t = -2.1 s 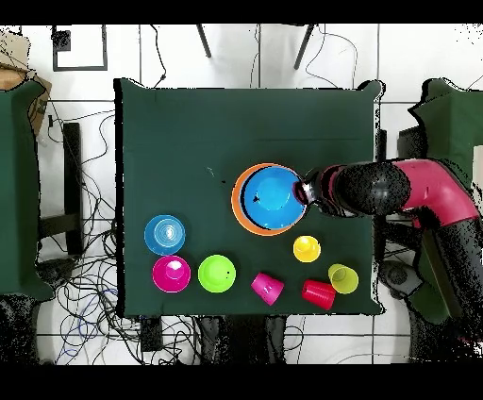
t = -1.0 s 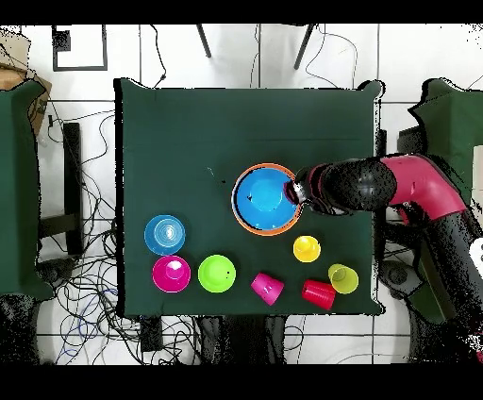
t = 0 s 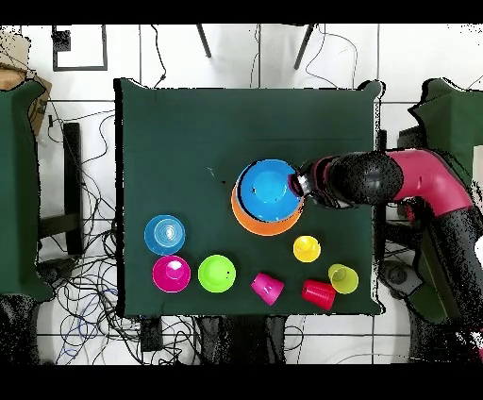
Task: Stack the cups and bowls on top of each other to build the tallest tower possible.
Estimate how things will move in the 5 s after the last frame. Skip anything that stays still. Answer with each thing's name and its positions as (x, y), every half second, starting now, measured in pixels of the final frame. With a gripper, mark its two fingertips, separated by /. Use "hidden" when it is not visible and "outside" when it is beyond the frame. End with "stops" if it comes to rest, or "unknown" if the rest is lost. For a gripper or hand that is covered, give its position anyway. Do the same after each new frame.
large blue bowl: (269, 190) (274, 184) (275, 182) (273, 182) (269, 181) (266, 181) (263, 184) (263, 186) (264, 185) (265, 183) (266, 179)

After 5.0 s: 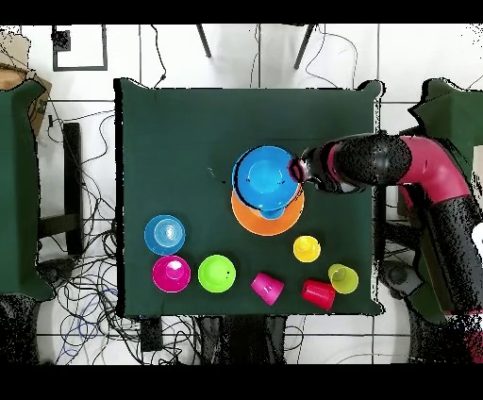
large blue bowl: (266, 179) (270, 177) (273, 177) (277, 177) (279, 178) (286, 178) (294, 180) (291, 190) (287, 196) (284, 200) (282, 200)
gripper: (294, 165)/(294, 165) (298, 164)/(298, 164) (302, 162)/(302, 162) (303, 163)/(303, 163) (306, 164)/(306, 164) (313, 165)/(313, 165) (323, 167)/(323, 167) (319, 176)/(319, 176) (313, 184)/(313, 184) (310, 187)/(310, 187) (309, 187)/(309, 187)

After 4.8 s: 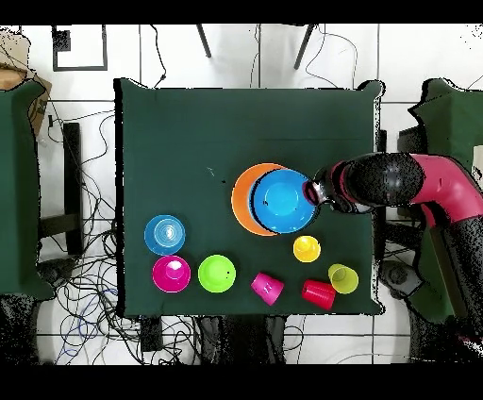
large blue bowl: (282, 201) (281, 200) (279, 202) (275, 204) (275, 202) (275, 200) (275, 200) (275, 200) (275, 200) (274, 197) (274, 194)
gripper: (309, 187)/(309, 187) (309, 187)/(309, 187) (307, 188)/(307, 188) (302, 190)/(302, 190) (301, 187)/(301, 187) (301, 185)/(301, 185) (301, 185)/(301, 185) (301, 185)/(301, 185) (301, 185)/(301, 185) (301, 183)/(301, 183) (301, 179)/(301, 179)

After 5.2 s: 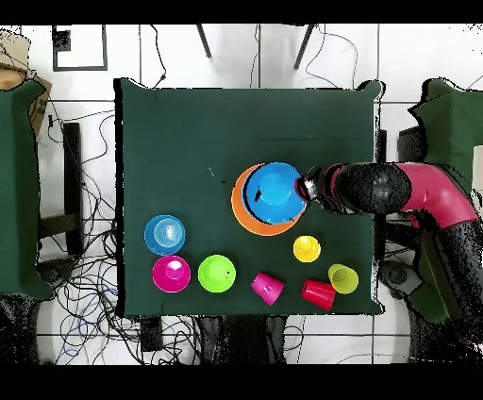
large blue bowl: (275, 193) (276, 194) (277, 195) (278, 196) (279, 197) (280, 198) (281, 199) (278, 203) (275, 209) (272, 213) (272, 214)
gripper: (302, 179)/(302, 179) (302, 180)/(302, 180) (303, 181)/(303, 181) (304, 182)/(304, 182) (305, 183)/(305, 183) (306, 185)/(306, 185) (307, 186)/(307, 186) (305, 189)/(305, 189) (299, 196)/(299, 196) (296, 199)/(296, 199) (296, 199)/(296, 199)

